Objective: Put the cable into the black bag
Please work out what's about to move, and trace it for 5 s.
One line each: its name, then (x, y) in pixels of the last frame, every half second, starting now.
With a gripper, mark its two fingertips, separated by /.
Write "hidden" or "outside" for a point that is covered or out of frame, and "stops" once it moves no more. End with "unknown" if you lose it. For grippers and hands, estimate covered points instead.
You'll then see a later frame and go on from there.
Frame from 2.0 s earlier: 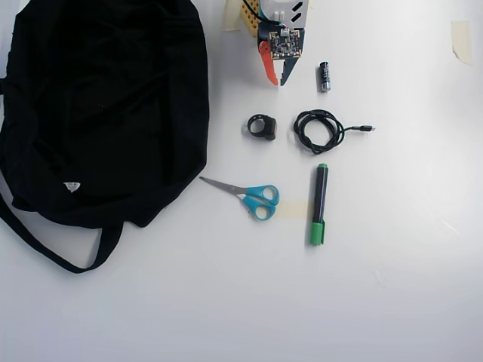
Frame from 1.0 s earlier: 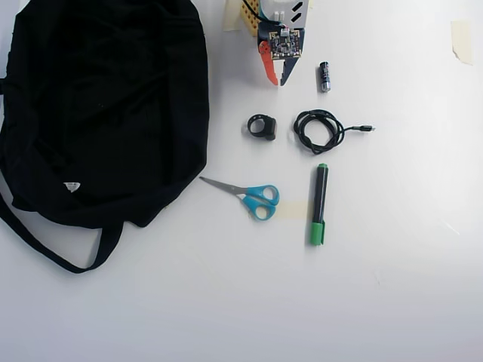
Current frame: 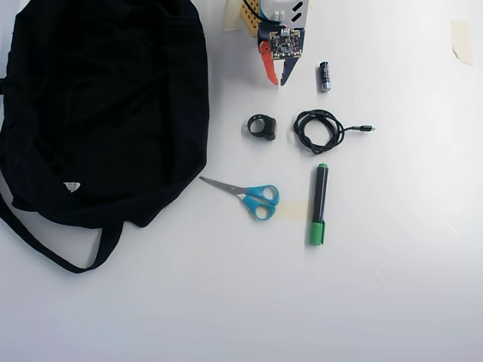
orange and grey gripper: (277, 84)/(282, 85) (281, 101)/(287, 101) (290, 126)/(297, 127) (293, 170)/(301, 171) (294, 208)/(303, 210) (296, 212)/(305, 213) (295, 212)/(305, 213) (294, 212)/(304, 213) (296, 192)/(305, 193) (307, 157)/(314, 157) (336, 122)/(343, 120)

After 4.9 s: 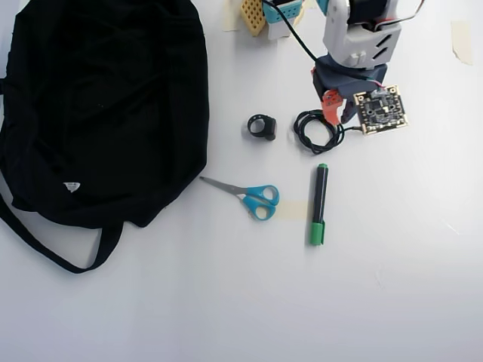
orange and grey gripper: (336, 125)/(343, 123) (337, 112)/(344, 109) (313, 114)/(338, 109) (288, 116)/(333, 108) (282, 124)/(330, 109) (283, 128)/(328, 110) (283, 130)/(330, 114) (284, 138)/(330, 122) (287, 141)/(330, 124) (289, 145)/(331, 127) (291, 149)/(331, 130)

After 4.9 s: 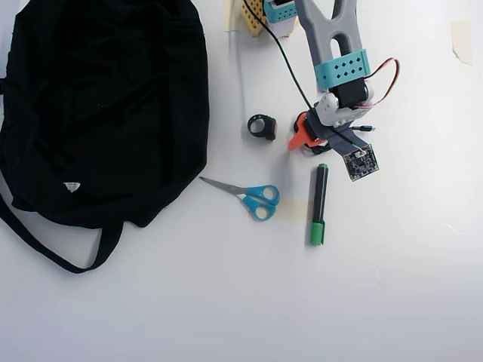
coiled black cable: (323, 131) (323, 131) (333, 130) (338, 131) (339, 120) (341, 101) (344, 81) (320, 79) (248, 83) (174, 63) (142, 64)
orange and grey gripper: (290, 149)/(331, 130) (295, 148)/(331, 130) (312, 141)/(331, 131) (322, 137)/(329, 133) (319, 126)/(326, 122) (315, 107)/(323, 103) (312, 88)/(320, 84) (287, 80)/(297, 79) (223, 74)/(231, 76) (157, 45)/(165, 52) (122, 28)/(133, 47)

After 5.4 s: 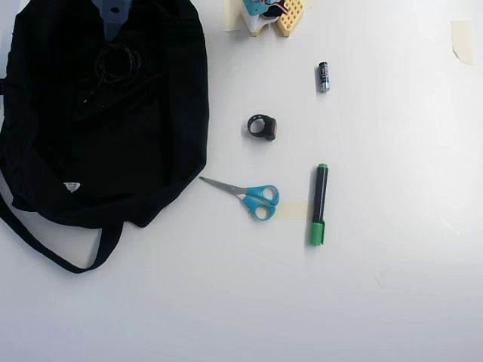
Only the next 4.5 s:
orange and grey gripper: (94, 15)/(109, 42) (249, 112)/(257, 114) (277, 103)/(284, 104) (281, 94)/(287, 95) (281, 87)/(287, 88) stops

